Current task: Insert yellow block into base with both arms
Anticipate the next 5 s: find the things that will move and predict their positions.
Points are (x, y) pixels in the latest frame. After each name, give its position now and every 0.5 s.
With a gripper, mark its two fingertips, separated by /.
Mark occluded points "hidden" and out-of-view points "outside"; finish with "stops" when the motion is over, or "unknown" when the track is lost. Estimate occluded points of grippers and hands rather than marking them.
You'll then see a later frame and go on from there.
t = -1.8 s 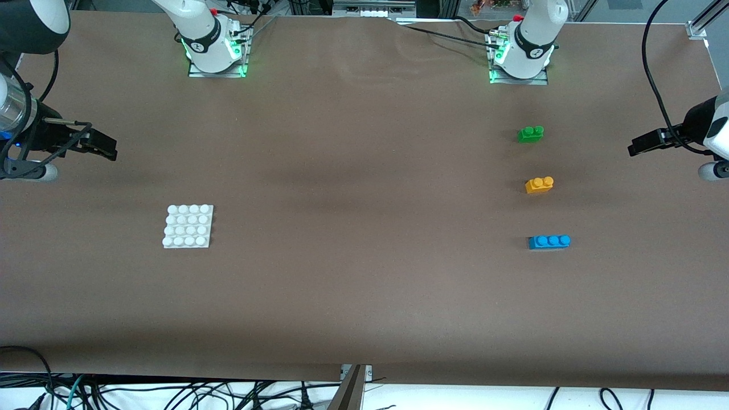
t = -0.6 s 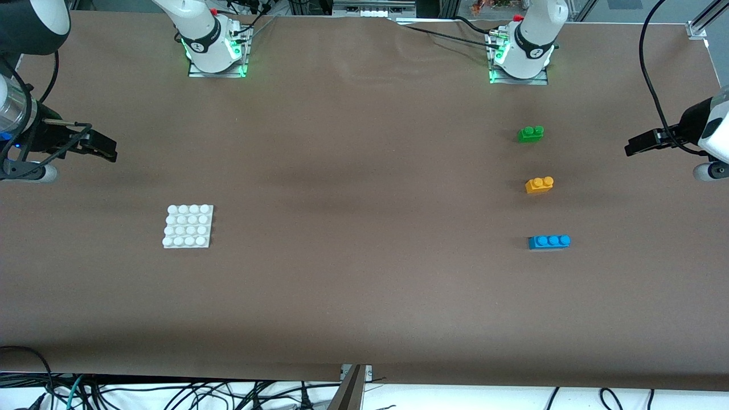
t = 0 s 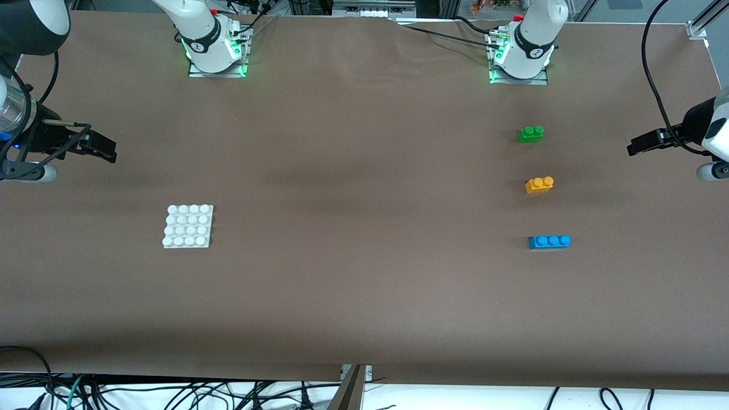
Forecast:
robot's left gripper: (630, 150)/(671, 142) (633, 150)/(673, 141) (632, 150)/(673, 142) (631, 150)/(672, 142) (631, 150)/(672, 141) (631, 149)/(672, 141) (634, 151)/(674, 139) (618, 171)/(649, 148) (600, 188)/(620, 159) (570, 201)/(579, 170) (556, 203)/(561, 173)
robot's right gripper: (66, 155)/(112, 159) (66, 156)/(112, 159) (67, 157)/(113, 160) (67, 158)/(112, 161) (66, 158)/(112, 162) (70, 174)/(90, 174) (86, 189)/(96, 190) (117, 201)/(123, 201) (135, 215)/(139, 215) (142, 221)/(146, 221) (151, 225)/(154, 225)

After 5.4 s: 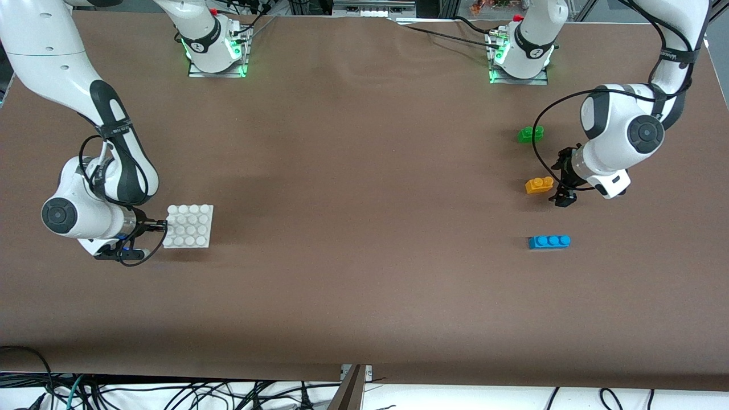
white studded base: (188, 227) (189, 227) (198, 227) (208, 228) (215, 228) (224, 228) (236, 227) (247, 227) (256, 227) (269, 226) (285, 224)
yellow block: (539, 184) (539, 184) (539, 184) (539, 184) (538, 184) (538, 183) (538, 184) (540, 186) (542, 189) (531, 191) (505, 188)
robot's left gripper: (552, 199)/(553, 170) (545, 198)/(545, 170) (543, 193)/(542, 171) (541, 192)/(541, 173) (540, 189)/(540, 175) (539, 186)/(539, 177) (539, 186)/(539, 178) (542, 186)/(542, 178) (546, 192)/(547, 183) (534, 195)/(534, 185) (516, 189)/(516, 179)
robot's right gripper: (158, 227)/(162, 227) (162, 228)/(166, 228) (169, 230)/(173, 230) (182, 231)/(186, 231) (189, 232)/(193, 232) (193, 232)/(198, 231) (209, 232)/(213, 232) (218, 232)/(222, 232) (225, 233)/(230, 232) (242, 231)/(246, 231) (255, 229)/(259, 229)

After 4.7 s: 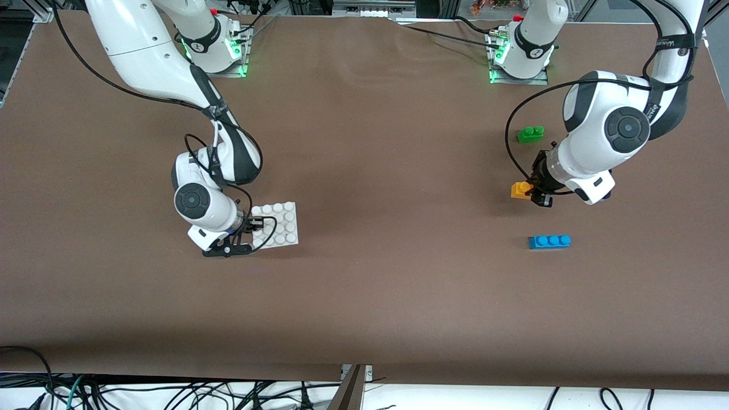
white studded base: (275, 226) (291, 224) (307, 222) (323, 220) (342, 219) (348, 218) (355, 217) stops
yellow block: (524, 191) (495, 187) (466, 182) (437, 178) (433, 185) (453, 195) (459, 198) (459, 198) (445, 192) (408, 178) (369, 184)
robot's left gripper: (527, 194)/(527, 184) (507, 188)/(507, 178) (470, 188)/(470, 178) (438, 181)/(438, 170) (435, 189)/(435, 179) (461, 202)/(462, 191) (462, 202)/(462, 191) (462, 202)/(462, 191) (455, 199)/(456, 189) (408, 182)/(409, 172) (368, 182)/(369, 172)
robot's right gripper: (247, 230)/(251, 230) (259, 229)/(263, 228) (281, 223)/(285, 223) (295, 221)/(299, 221) (317, 218)/(321, 218) (323, 218)/(327, 218) (324, 217)/(328, 217) (325, 213)/(329, 213) (305, 220)/(309, 219) (251, 227)/(266, 226) (203, 225)/(242, 225)

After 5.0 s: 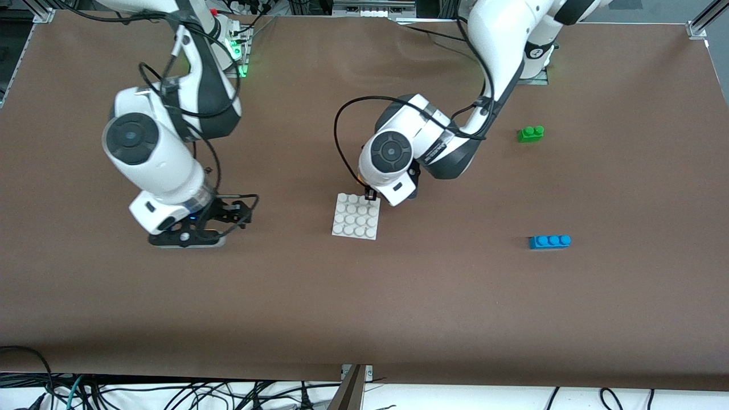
yellow block: (369, 183) (363, 193) (358, 200) (355, 202) stops
robot's left gripper: (369, 182)/(370, 172) (361, 197)/(361, 187) (356, 203)/(356, 194) (354, 203)/(354, 194) (357, 209)/(357, 200) (355, 209)/(355, 200) (354, 207)/(354, 198) (355, 208)/(355, 200) (355, 210)/(355, 202) (355, 212)/(355, 200) (358, 222)/(359, 192)
robot's right gripper: (203, 225)/(242, 225) (153, 210)/(193, 213) (117, 196)/(157, 201) (91, 183)/(132, 188) (68, 172)/(111, 176) (66, 166)/(110, 169) (57, 163)/(102, 166) stops

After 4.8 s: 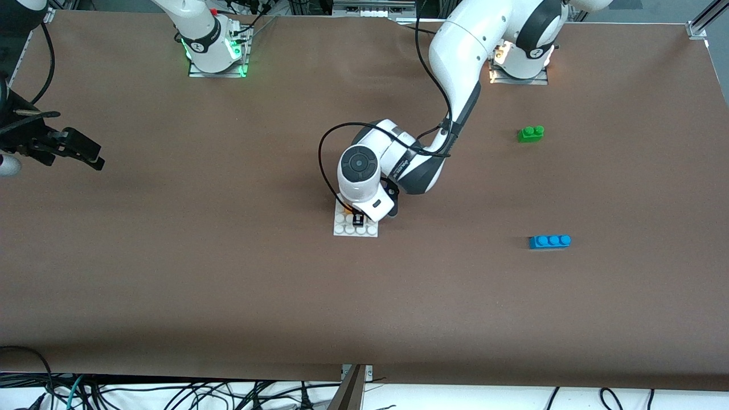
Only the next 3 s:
robot's left gripper: (358, 218)/(359, 196) (367, 230)/(368, 199) (402, 234)/(407, 199) (494, 235)/(506, 198) (602, 206)/(627, 177) (661, 158)/(700, 145) (652, 151)/(695, 142)

